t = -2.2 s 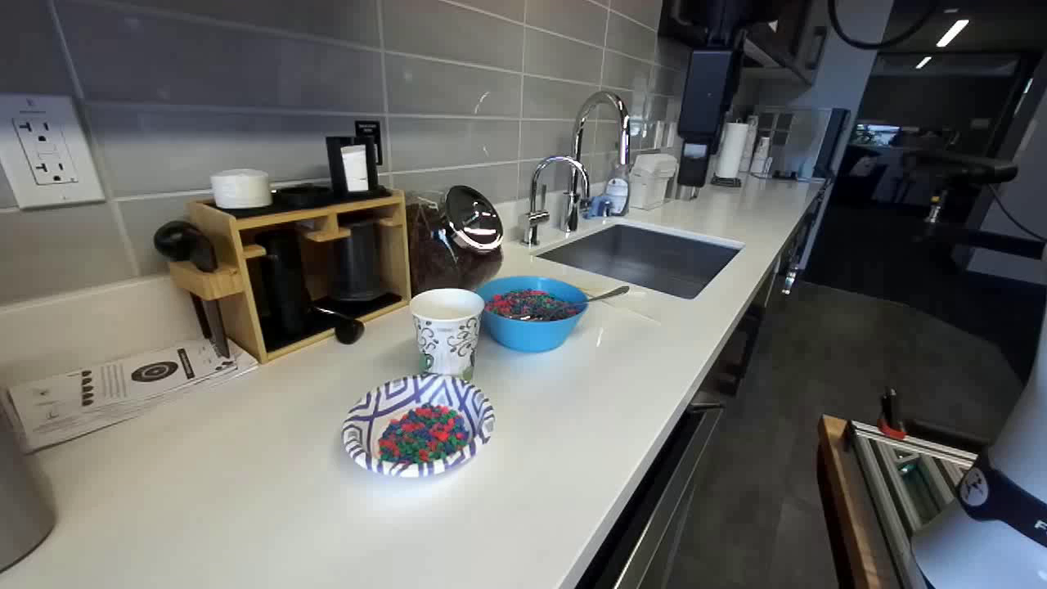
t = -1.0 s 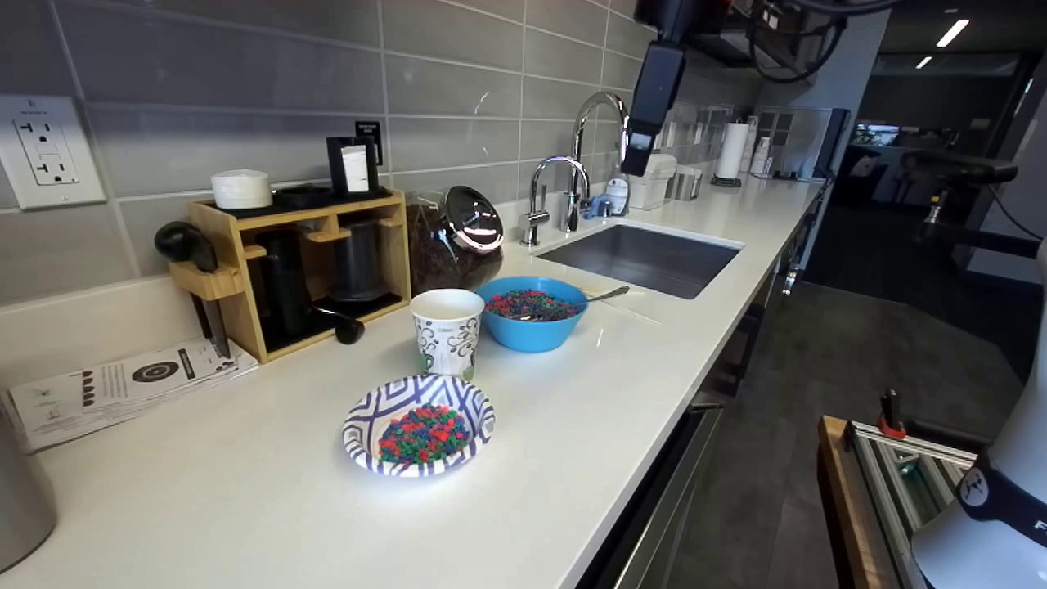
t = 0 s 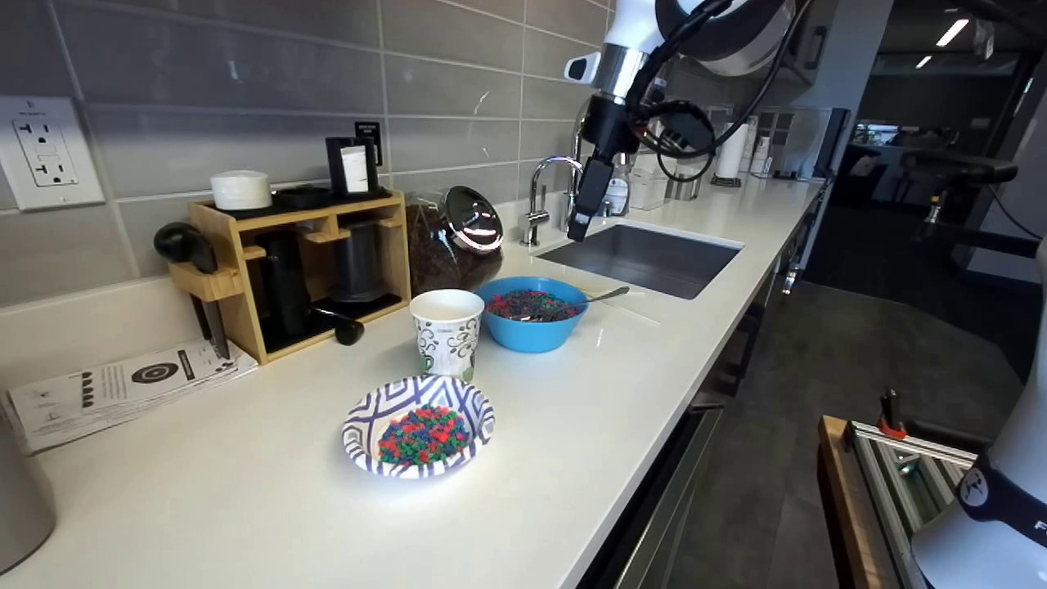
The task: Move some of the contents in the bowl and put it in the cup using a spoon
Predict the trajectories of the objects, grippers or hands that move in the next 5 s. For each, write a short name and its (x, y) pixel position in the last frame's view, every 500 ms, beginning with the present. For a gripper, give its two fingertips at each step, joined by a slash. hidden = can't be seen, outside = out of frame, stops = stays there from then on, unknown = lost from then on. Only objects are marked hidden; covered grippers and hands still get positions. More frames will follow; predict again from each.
metal spoon: (574, 303) (574, 303) (574, 303) (574, 303) (574, 303) (574, 303) (574, 303) (574, 302) (575, 299) (576, 294) (581, 269)
gripper: (580, 221)/(576, 239) (580, 229)/(578, 249) (574, 266)/(578, 287) (559, 281)/(564, 304) (554, 299)/(557, 315) (556, 306)/(558, 311) (561, 305)/(563, 312) (566, 313)/(567, 315) (567, 310)/(568, 312) (577, 301)/(578, 304) (582, 271)/(582, 274)

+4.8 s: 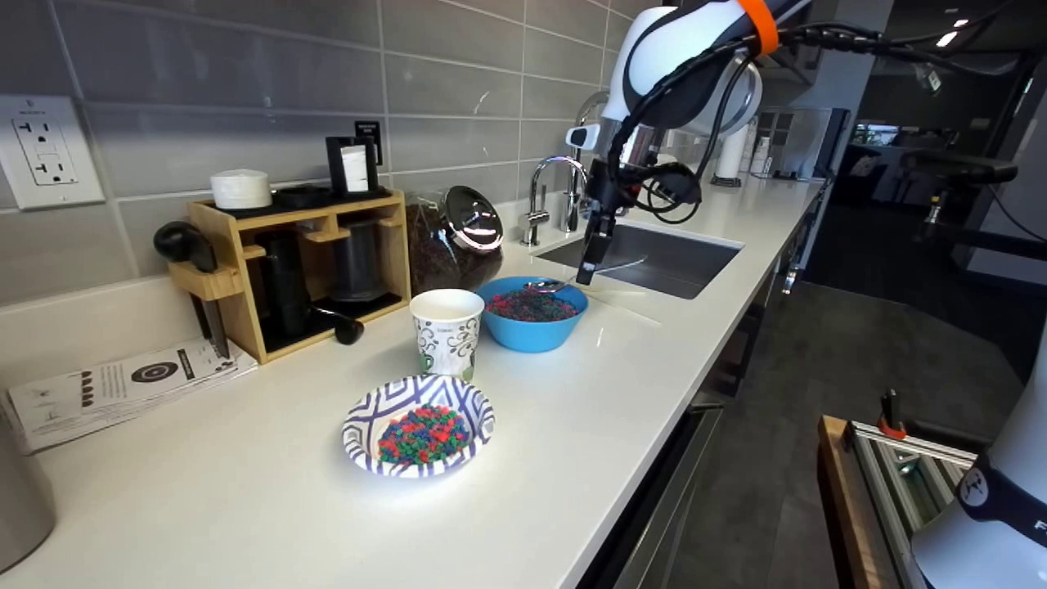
metal spoon: (581, 275) (583, 262) (586, 260) (587, 269) (585, 270) (578, 281) (571, 287) (570, 294) stops
gripper: (583, 281)/(584, 283) (584, 266)/(584, 269) (587, 263)/(586, 266) (589, 270)/(589, 275) (587, 268)/(587, 273) (578, 279)/(579, 284) (572, 289)/(572, 294) (569, 304)/(569, 308) stops

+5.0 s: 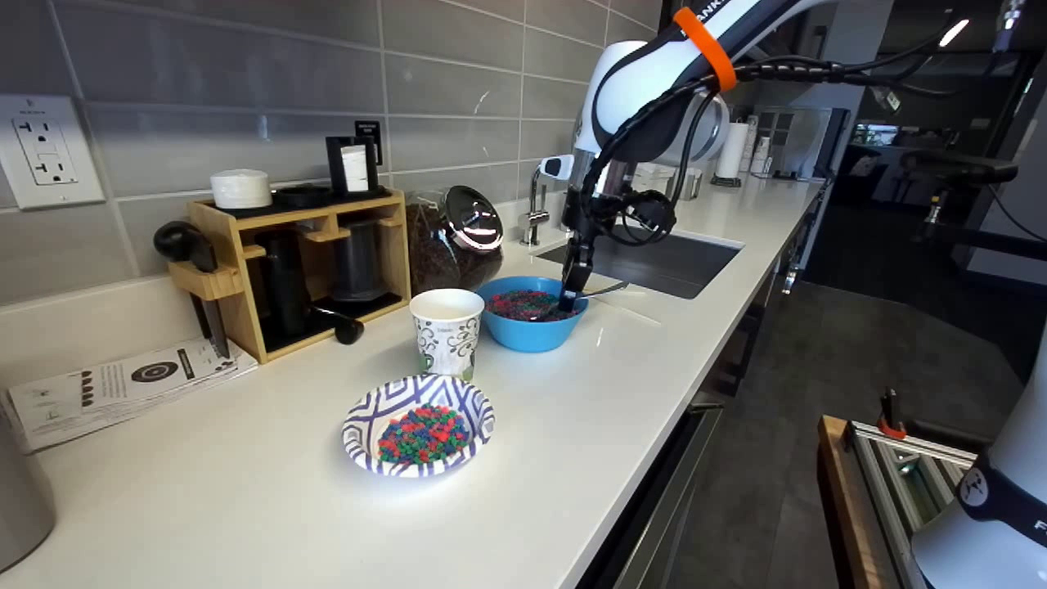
metal spoon: (569, 301) (571, 292) (573, 283) (576, 271) (578, 259) (569, 249) (557, 236) (545, 227) (536, 230) (532, 234) (527, 240)
gripper: (565, 308)/(565, 310) (568, 301)/(568, 303) (575, 289)/(575, 291) (578, 277)/(579, 279) (583, 266)/(584, 268) (573, 258)/(573, 261) (556, 242)/(557, 244) (543, 235)/(544, 238) (535, 238)/(536, 241) (535, 239)/(535, 242) (529, 248)/(530, 251)

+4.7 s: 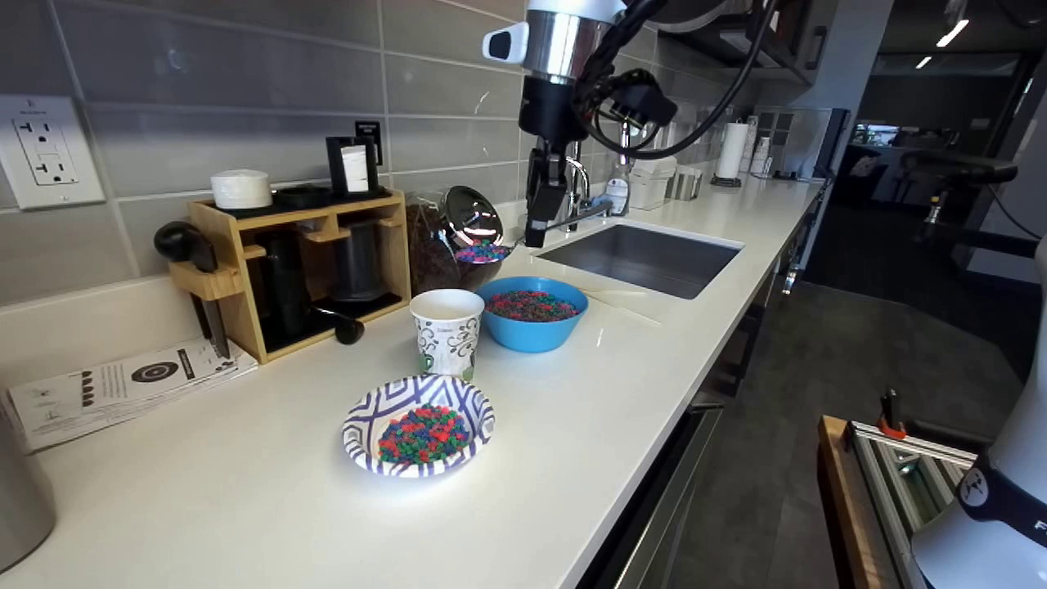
metal spoon: (532, 236) (524, 242) (516, 248) (518, 250) (512, 252) (506, 253) (503, 251) (502, 248) (507, 243) (502, 241) (491, 243)
gripper: (534, 242)/(534, 245) (525, 248)/(526, 251) (517, 252)/(518, 255) (520, 255)/(521, 258) (515, 254)/(516, 258) (507, 252)/(508, 256) (508, 251)/(509, 255) (504, 249)/(506, 254) (512, 243)/(513, 247) (507, 238)/(509, 242) (498, 247)/(499, 250)

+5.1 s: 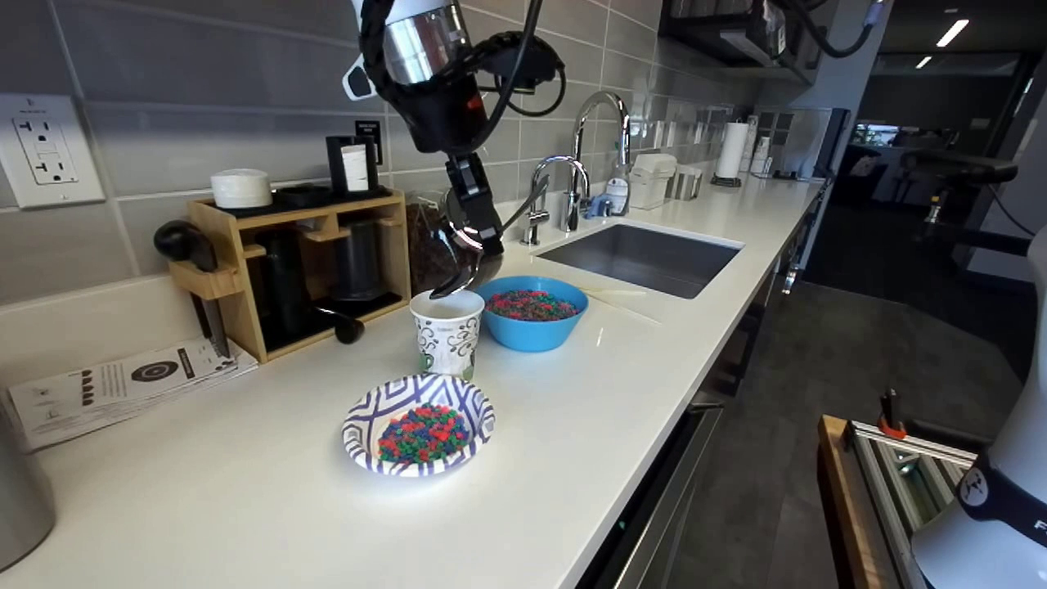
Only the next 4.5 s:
metal spoon: (487, 244) (505, 239) (543, 224) (553, 236) (562, 249) (557, 268) (543, 290) (539, 297) (542, 306) (542, 306)
gripper: (495, 248)/(496, 251) (510, 247)/(511, 249) (547, 232)/(548, 233) (574, 220)/(573, 221) (567, 246)/(564, 247) (566, 283)/(563, 285) (546, 297)/(543, 298) (540, 300)/(537, 302) (543, 297)/(527, 307) (558, 262)/(538, 280)

